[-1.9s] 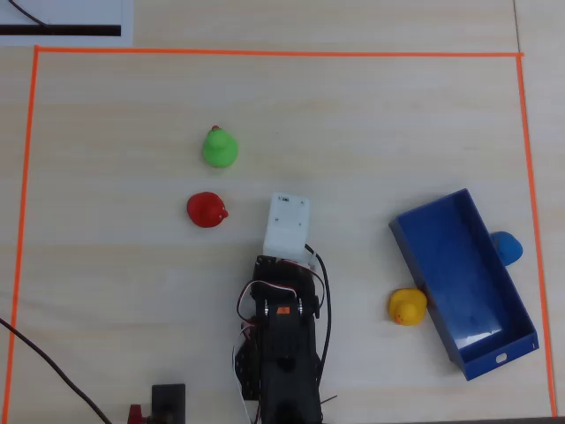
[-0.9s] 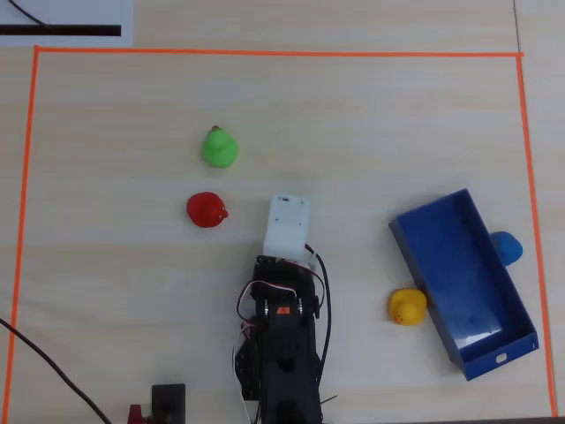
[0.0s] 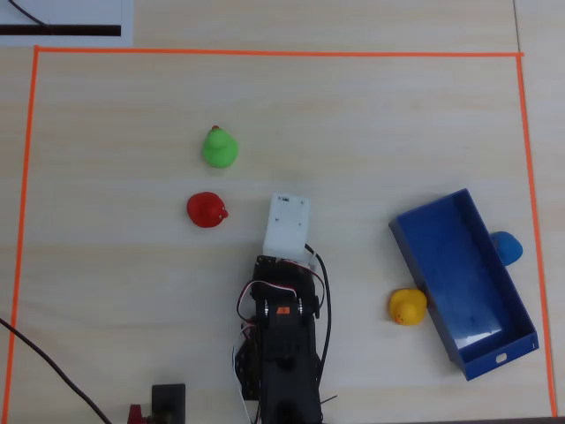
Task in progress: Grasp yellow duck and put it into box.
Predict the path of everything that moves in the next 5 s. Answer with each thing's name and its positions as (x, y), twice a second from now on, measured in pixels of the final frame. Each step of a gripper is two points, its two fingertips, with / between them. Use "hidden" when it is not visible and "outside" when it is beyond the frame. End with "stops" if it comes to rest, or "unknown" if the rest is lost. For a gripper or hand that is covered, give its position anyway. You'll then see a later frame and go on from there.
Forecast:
gripper: (279, 261)/(279, 261) (279, 261)/(279, 261) (283, 236)/(281, 235) (354, 174)/(343, 159) (442, 265)/(451, 231) (388, 329)/(400, 285) (392, 343)/(404, 298) (397, 341)/(403, 295) (390, 330)/(391, 285) (407, 330)/(409, 285) (396, 326)/(394, 297)

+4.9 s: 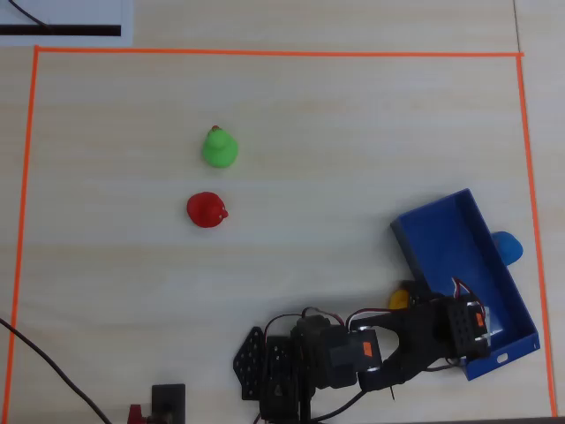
yellow duck: (407, 307) (402, 314) hidden hidden hidden hidden (454, 266) (453, 267) hidden (453, 267) (453, 267)
gripper: (401, 329)/(402, 290) (394, 325)/(393, 318) (420, 332)/(420, 324) (442, 281)/(442, 273) (467, 263)/(468, 255) (451, 275)/(451, 259) (451, 276)/(452, 248) (462, 270)/(467, 247) (441, 258)/(441, 258) (352, 256)/(352, 256) (293, 260)/(293, 260)

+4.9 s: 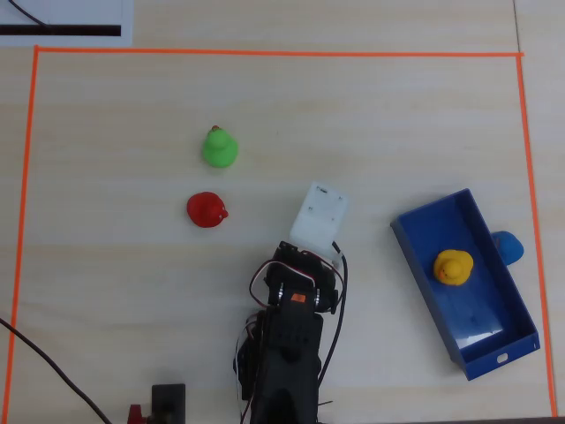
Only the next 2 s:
gripper: (300, 256)/(300, 256) (283, 261)/(283, 261) stops

